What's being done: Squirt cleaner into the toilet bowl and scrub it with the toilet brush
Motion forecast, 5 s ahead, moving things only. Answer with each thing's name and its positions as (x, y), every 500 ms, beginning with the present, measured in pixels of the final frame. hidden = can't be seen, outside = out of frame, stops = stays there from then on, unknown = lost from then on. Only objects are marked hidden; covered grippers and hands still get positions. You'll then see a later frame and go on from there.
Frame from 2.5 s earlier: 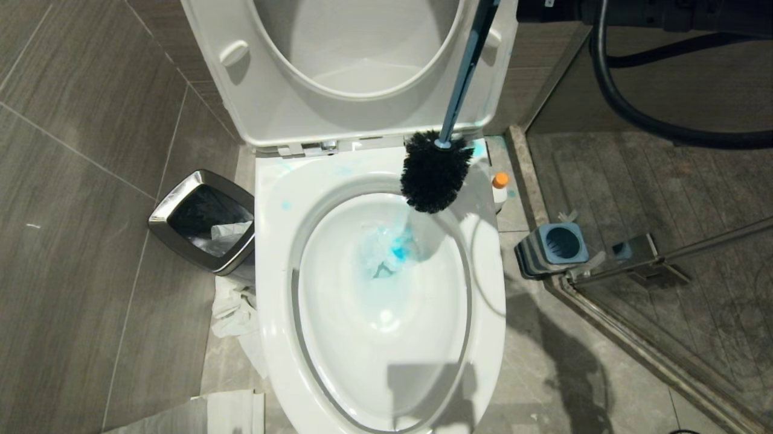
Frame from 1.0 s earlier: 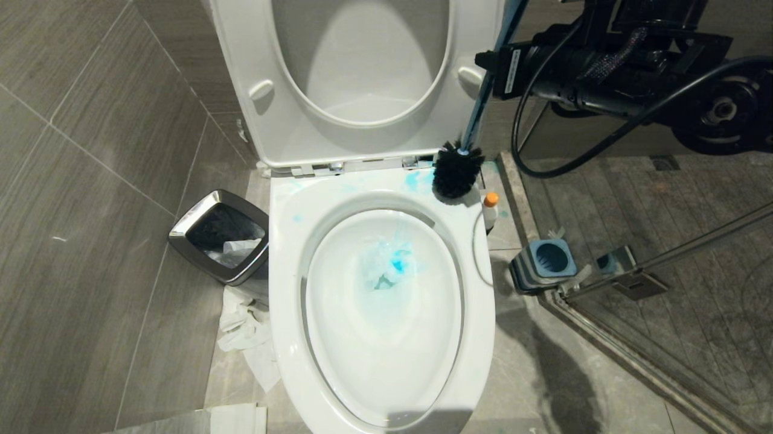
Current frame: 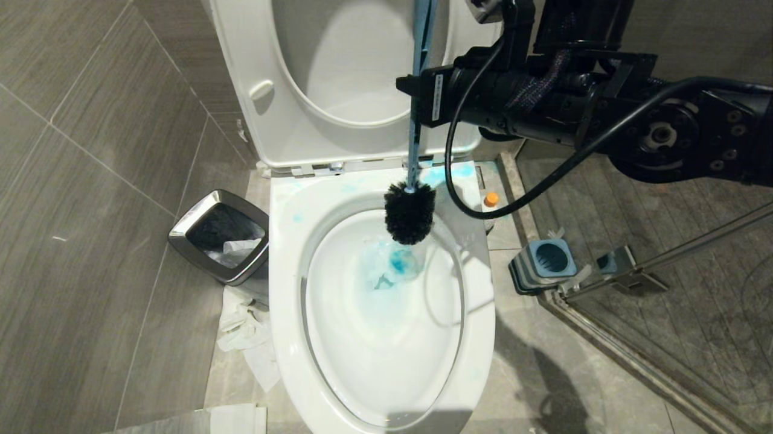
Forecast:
toilet brush with blue handle and black bristles: (414, 130) (397, 155) (379, 180) (365, 198) (367, 190) (368, 181) (370, 178) (372, 191) (373, 204) (368, 193) (373, 151)
robot's right gripper: (418, 83) (386, 137) (367, 174) (360, 193) (359, 216) (354, 176) (370, 171) (368, 203) (376, 215) (363, 186) (369, 154)

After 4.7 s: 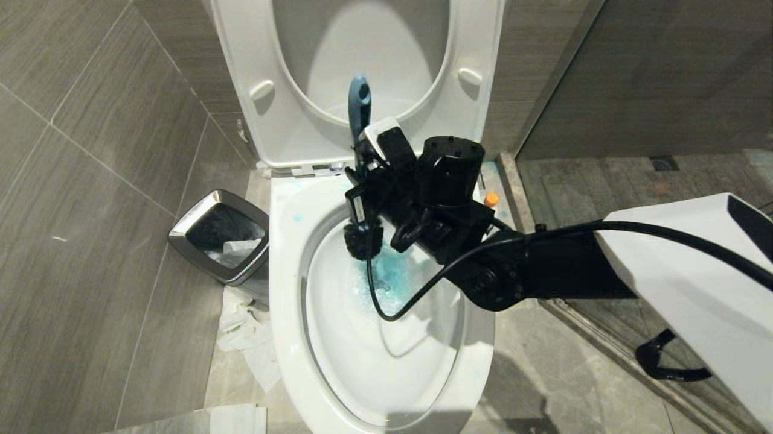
toilet brush with blue handle and black bristles: (362, 174) (377, 144) (382, 169) (391, 176) (386, 178) (357, 190) (330, 226) (339, 259) (406, 270) (435, 258) (404, 236)
robot's right gripper: (360, 174) (377, 146) (382, 172) (391, 173) (393, 175) (350, 185) (314, 227) (335, 260) (407, 286) (462, 239) (425, 195)

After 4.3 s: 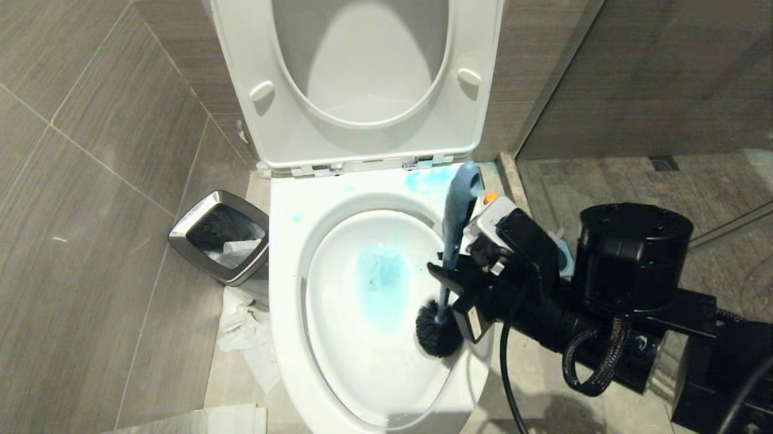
toilet brush with blue handle and black bristles: (449, 268) (418, 246) (387, 225) (353, 218) (303, 272) (376, 285) (415, 273) (403, 228) (418, 183) (472, 141) (527, 99)
robot's right gripper: (449, 268) (448, 210) (400, 192) (348, 212) (305, 278) (359, 310) (444, 275) (425, 217) (385, 197) (413, 150) (554, 45)

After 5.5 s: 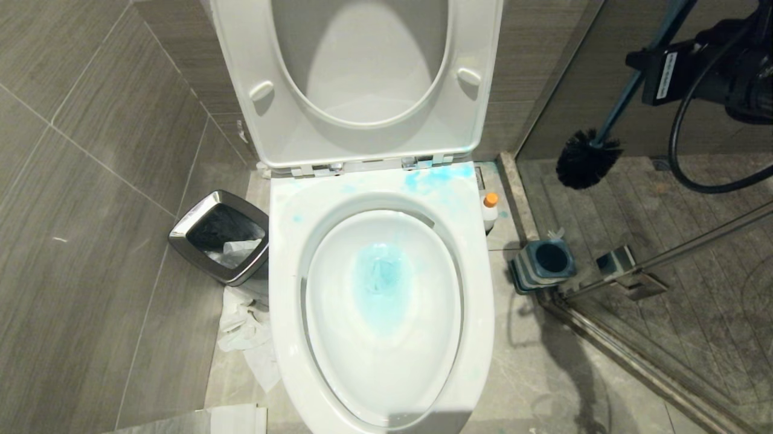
toilet brush with blue handle and black bristles: (618, 108) (592, 158) (580, 183) (579, 202) (582, 218) (579, 225) (576, 230) (578, 233) (580, 236) stops
robot's right gripper: (656, 57) (605, 148) (591, 173) (589, 196) (597, 210) (586, 229) (582, 234) (586, 241) (587, 243) (582, 233) (609, 232)

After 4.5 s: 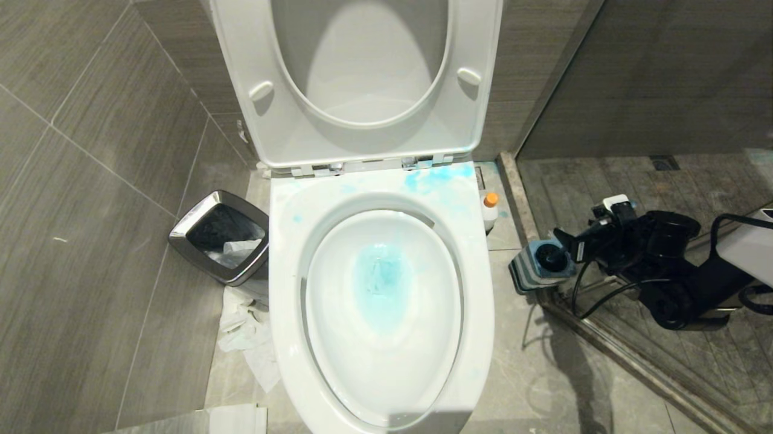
robot's right gripper: (583, 233) (605, 234) (679, 194) outside stops

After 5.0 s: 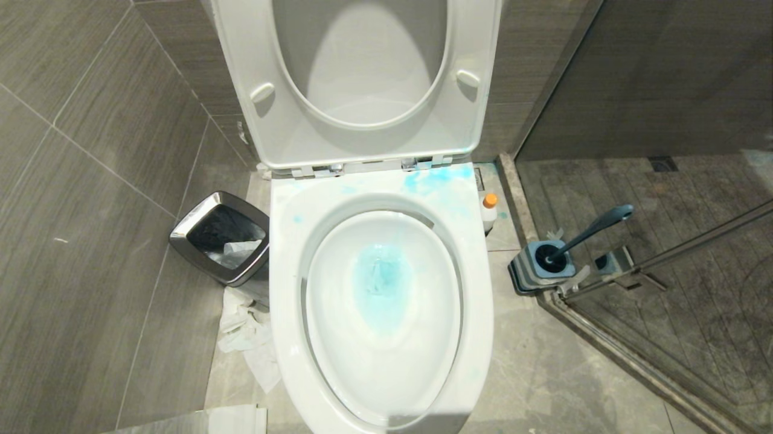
robot's left gripper: outside outside outside outside outside outside outside outside outside (239, 39) (246, 33)

